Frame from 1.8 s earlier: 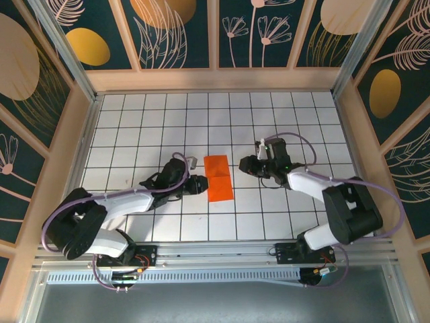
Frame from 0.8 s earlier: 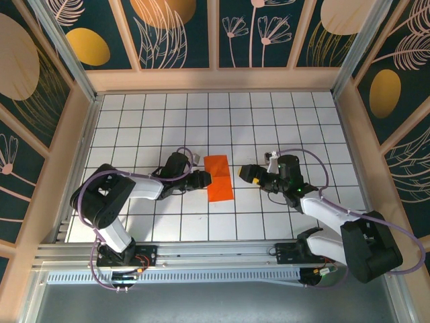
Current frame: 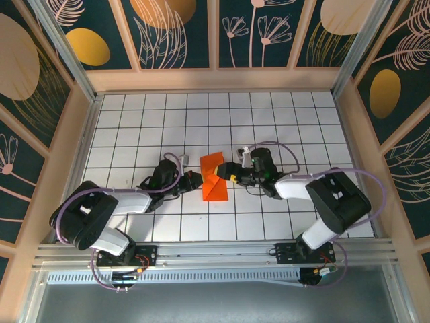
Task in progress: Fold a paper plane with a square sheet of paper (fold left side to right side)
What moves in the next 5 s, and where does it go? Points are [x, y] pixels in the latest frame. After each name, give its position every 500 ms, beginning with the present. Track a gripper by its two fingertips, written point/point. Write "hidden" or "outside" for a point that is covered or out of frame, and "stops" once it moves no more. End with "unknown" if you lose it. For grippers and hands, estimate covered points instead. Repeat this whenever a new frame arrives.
orange paper: [214, 177] [213, 178] [213, 179] [212, 179] [212, 179] [226, 150] [234, 133] [227, 138] [222, 143] [218, 144] [203, 153]
robot's left gripper: [203, 178]/[203, 178] [202, 180]/[202, 180] [201, 183]/[202, 182] [199, 184]/[201, 183] [198, 184]/[201, 183] [187, 164]/[197, 161] [199, 155]/[201, 156] [214, 157]/[214, 158] [215, 154]/[215, 154] [210, 154]/[210, 154] [201, 161]/[201, 161]
robot's right gripper: [216, 172]/[227, 176] [209, 170]/[218, 173] [209, 173]/[215, 175] [210, 175]/[213, 176] [211, 176]/[211, 176] [222, 148]/[222, 148] [241, 133]/[241, 133] [225, 140]/[225, 140] [225, 140]/[226, 140] [236, 138]/[243, 138] [259, 148]/[281, 154]

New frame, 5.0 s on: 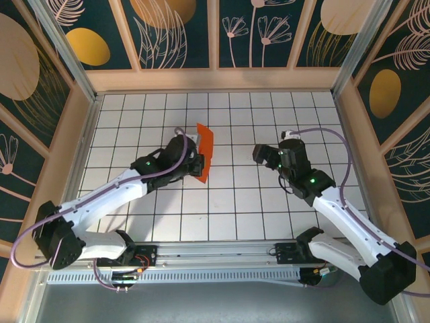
orange paper: [203, 153] [200, 165] [202, 177] [217, 181] [224, 182] [226, 182] [226, 182] [226, 182] [225, 181] stops
robot's left gripper: [201, 161]/[201, 161] [201, 175]/[201, 175] [202, 184]/[202, 184] [221, 187]/[224, 189] [234, 186]/[244, 189] [220, 171]/[231, 170] [200, 176]/[211, 171] [200, 176]/[211, 170] [203, 181]/[214, 177] [207, 187]/[214, 184] [209, 188]/[214, 186]
robot's right gripper: [259, 148]/[281, 154] [269, 156]/[291, 164] [272, 158]/[294, 167] [270, 160]/[291, 168] [270, 161]/[291, 169] [260, 164]/[270, 169] [238, 183]/[238, 183] [236, 185]/[236, 185] [234, 185]/[234, 185] stops

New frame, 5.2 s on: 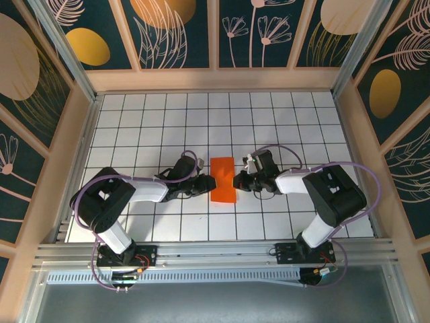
orange paper: [222, 180] [222, 179] [221, 178] [220, 178] [220, 179] [219, 179] [218, 179] [218, 181] [217, 185] stops
robot's left gripper: [211, 187]/[215, 185] [214, 185]/[214, 185] [213, 184]/[213, 184] [212, 183]/[212, 183] [212, 184]/[212, 184] [210, 185]/[213, 184] [192, 175]/[201, 169] [197, 166]/[202, 164] [213, 172]/[215, 171] [218, 182]/[220, 181] [217, 182]/[219, 182]
robot's right gripper: [233, 185]/[233, 185] [233, 183]/[233, 183] [225, 178]/[234, 175] [218, 209]/[231, 199] [214, 200]/[224, 192] [218, 196]/[219, 196] [218, 195]/[218, 195] [216, 198]/[216, 198] [217, 201]/[217, 201] [217, 202]/[217, 202] [221, 201]/[221, 201]

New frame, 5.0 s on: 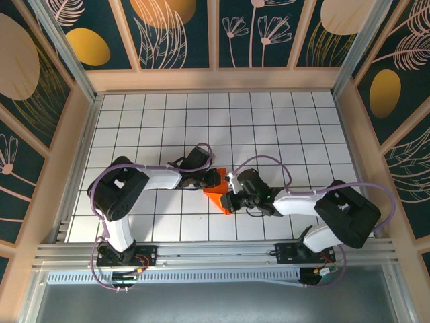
robot's left gripper: [217, 182]/[219, 182] [218, 182]/[219, 182] [218, 182]/[219, 182] [218, 182]/[219, 182] [218, 182]/[219, 182] [218, 182]/[219, 182] [215, 181]/[219, 181] [208, 169]/[210, 169] [216, 193]/[216, 192] stops

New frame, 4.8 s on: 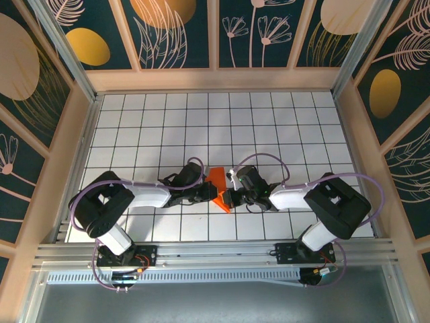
robot's right gripper: [224, 198]/[224, 198] [223, 198]/[223, 198] [223, 197]/[223, 197] [222, 197]/[225, 196] [225, 194]/[225, 194] [223, 204]/[223, 204] [224, 208]/[224, 208] stops

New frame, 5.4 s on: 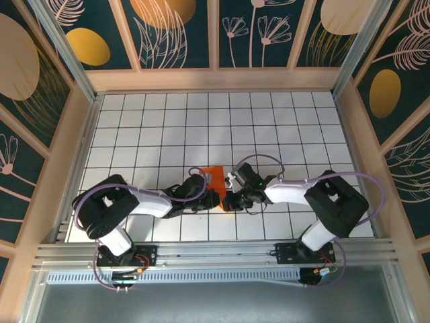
robot's left gripper: [219, 199]/[219, 199] [212, 193]/[212, 193] [199, 184]/[200, 184] [203, 183]/[203, 183] [214, 194]/[214, 194] stops
robot's right gripper: [224, 209]/[225, 209] [224, 209]/[225, 209] [224, 209]/[224, 209] [224, 209]/[224, 209] [224, 209]/[224, 209] [220, 200]/[220, 200] [220, 201]/[220, 201] [222, 204]/[222, 204] [224, 205]/[224, 205] [223, 207]/[223, 207] [226, 210]/[226, 210]

